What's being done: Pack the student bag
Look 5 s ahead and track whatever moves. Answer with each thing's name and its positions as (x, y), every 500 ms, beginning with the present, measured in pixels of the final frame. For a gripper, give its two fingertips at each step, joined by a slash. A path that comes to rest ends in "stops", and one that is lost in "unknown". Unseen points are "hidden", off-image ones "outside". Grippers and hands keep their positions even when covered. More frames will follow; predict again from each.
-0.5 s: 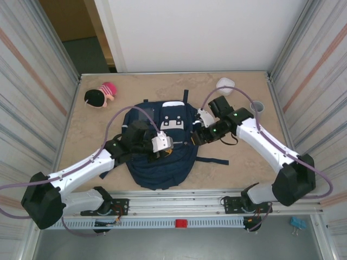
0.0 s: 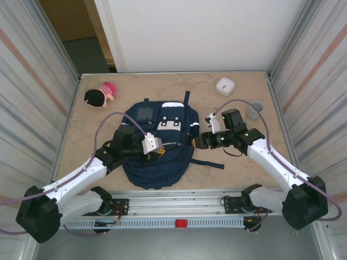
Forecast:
navy blue backpack: (159, 143) (159, 143) (159, 143) (159, 143) (159, 143) (159, 142) (169, 135) (180, 129) stops
robot's left gripper: (165, 148)/(165, 149) (165, 147)/(165, 148) (165, 147)/(165, 148) (159, 128)/(166, 140) (114, 119)/(131, 117) (128, 149)/(136, 146) (146, 140)/(152, 138) (148, 128)/(160, 126) (109, 110)/(132, 112) (104, 132)/(124, 133) (96, 118)/(116, 117)
robot's right gripper: (193, 143)/(200, 142) (179, 146)/(186, 143) (182, 140)/(188, 138) (188, 128)/(197, 127) (182, 122)/(193, 123) (178, 146)/(189, 147) (194, 135)/(203, 138) (205, 124)/(215, 128) (236, 101)/(255, 107) (245, 127)/(262, 134) (231, 123)/(248, 126)

